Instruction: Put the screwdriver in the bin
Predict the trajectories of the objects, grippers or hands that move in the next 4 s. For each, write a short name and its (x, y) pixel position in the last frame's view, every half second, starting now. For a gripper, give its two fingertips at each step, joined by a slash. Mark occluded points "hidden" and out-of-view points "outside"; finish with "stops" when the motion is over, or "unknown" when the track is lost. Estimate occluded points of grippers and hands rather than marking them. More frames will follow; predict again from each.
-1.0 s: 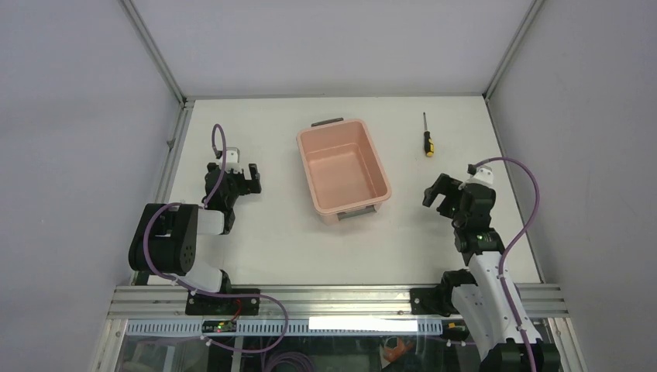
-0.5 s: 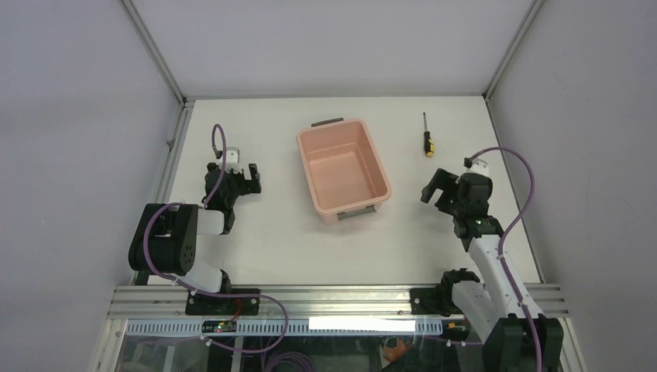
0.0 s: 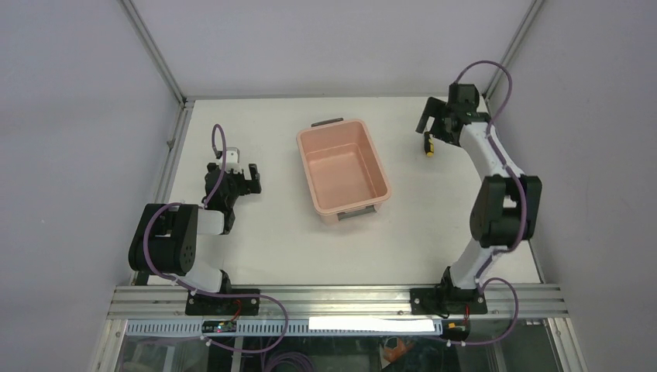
screwdriver with black and yellow handle: (427, 136) (427, 136) (427, 138) (423, 121) (352, 136) (338, 171) (330, 187) stops
robot's right gripper: (420, 131)/(447, 140) (416, 143)/(437, 147) (426, 144)/(429, 145) (428, 119)/(433, 120) (349, 146)/(355, 144) (335, 191)/(340, 190) (328, 201)/(341, 199) (311, 152)/(342, 145) (371, 126)/(404, 124)

